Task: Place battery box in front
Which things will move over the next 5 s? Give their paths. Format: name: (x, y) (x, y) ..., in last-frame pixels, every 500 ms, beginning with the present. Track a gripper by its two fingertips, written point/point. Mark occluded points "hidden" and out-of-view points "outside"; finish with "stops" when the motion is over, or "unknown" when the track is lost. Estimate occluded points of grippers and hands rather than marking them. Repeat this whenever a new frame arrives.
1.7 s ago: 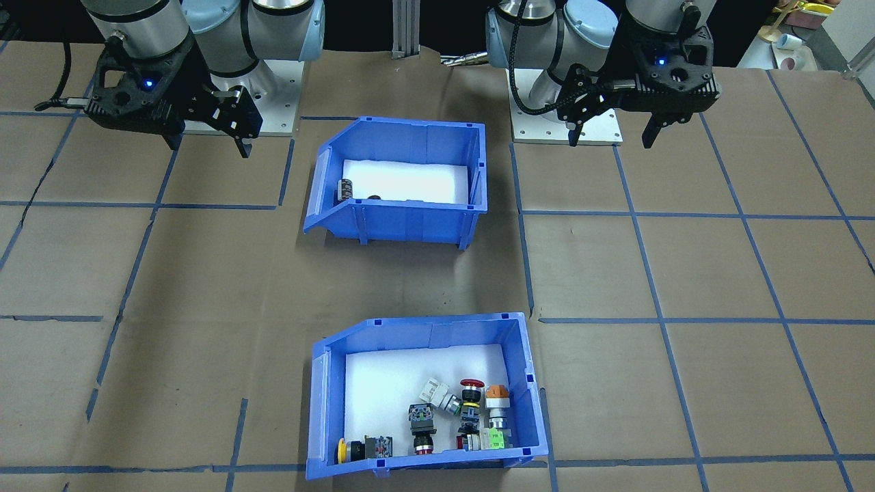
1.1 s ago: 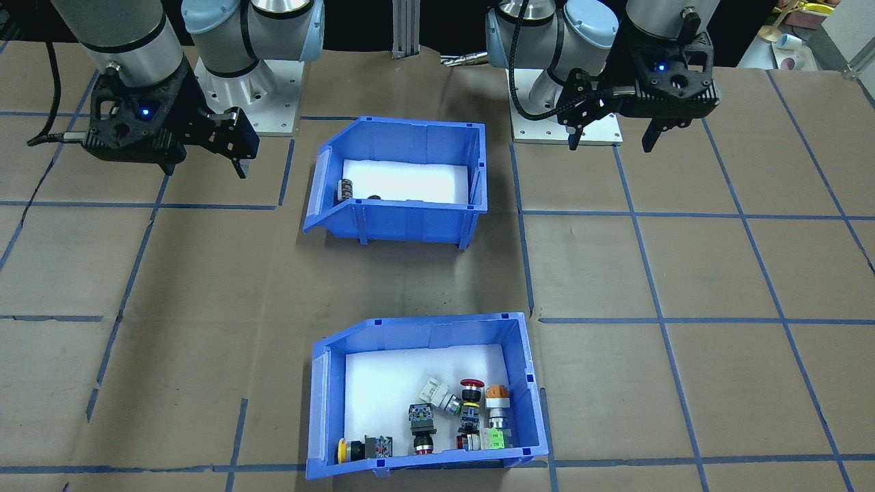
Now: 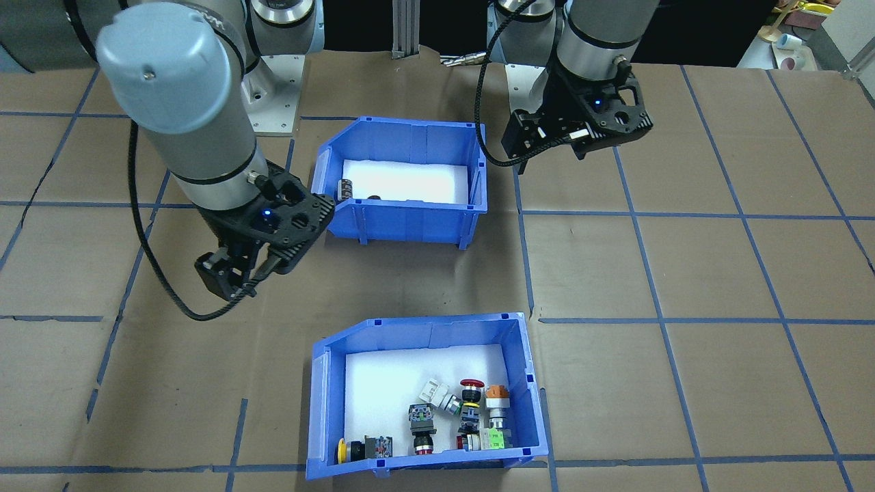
blue bin with black batteries: (399, 182) (399, 182) (399, 182) (399, 182) (399, 182) (399, 182) (404, 182) (422, 191) (454, 209) (486, 227) (458, 296)
blue bin with colored push buttons: (427, 395) (427, 395) (427, 395) (427, 396) (427, 398) (428, 399) (391, 412) (314, 416) (200, 408) (86, 400) (85, 342)
left gripper: (227, 298)/(254, 291) (337, 319)/(353, 311) (446, 340)/(450, 331) (449, 345)/(451, 335) (452, 350)/(452, 339) (455, 355)/(452, 343) (418, 361)/(417, 349) (330, 360)/(332, 349) (194, 351)/(200, 341) (58, 342)/(69, 333) (56, 285)/(67, 276)
right gripper: (520, 172)/(580, 159) (488, 143)/(522, 133) (458, 114)/(465, 108) (447, 117)/(453, 111) (436, 121)/(441, 113) (425, 124)/(429, 116) (426, 130)/(430, 122) (442, 144)/(446, 135) (472, 164)/(476, 155) (501, 183)/(507, 174) (489, 251)/(486, 241)

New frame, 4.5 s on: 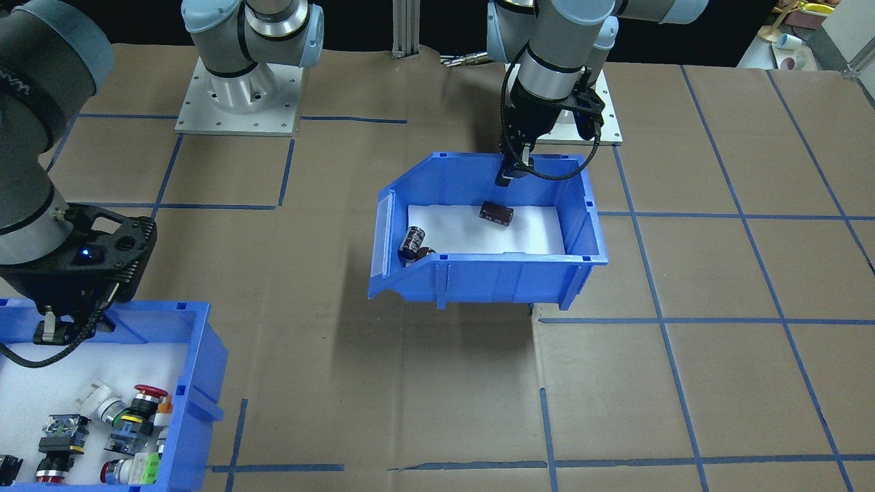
blue bin with black batteries: (488, 228) (456, 300) (427, 357) (404, 381) (396, 391) stops
blue bin with colored push buttons: (79, 399) (86, 339) (94, 292) (107, 277) (125, 260) (147, 244) (181, 227) (239, 211) (294, 196) (315, 198) (336, 201)
left gripper: (51, 342)/(62, 332) (56, 281)/(67, 273) (65, 235)/(75, 227) (79, 220)/(89, 213) (102, 204)/(111, 198) (129, 187)/(140, 183) (172, 172)/(182, 168) (245, 160)/(250, 154) (314, 149)/(314, 141) (333, 157)/(333, 148) (351, 164)/(351, 154)
right gripper: (503, 184)/(509, 175) (488, 254)/(484, 245) (470, 312)/(461, 302) (448, 339)/(440, 328) (451, 324)/(450, 314) (472, 282)/(478, 273) (501, 239)/(522, 231) (547, 192)/(594, 185) (589, 149)/(660, 144) (579, 146)/(649, 144) (569, 143)/(638, 144)

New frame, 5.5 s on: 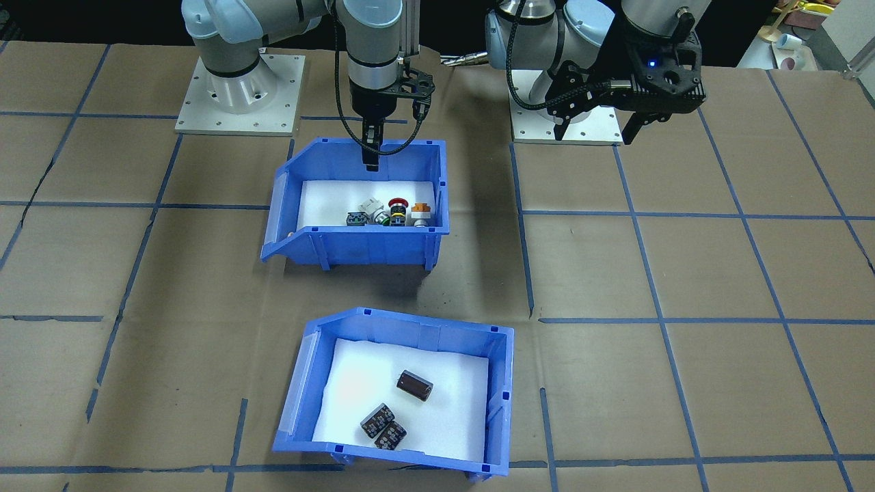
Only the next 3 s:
left gripper: (370, 171)/(370, 161) (361, 173)/(361, 164) (308, 179)/(331, 171) (249, 184)/(298, 179) (192, 190)/(266, 187) (174, 188)/(248, 191) (161, 187)/(237, 193)

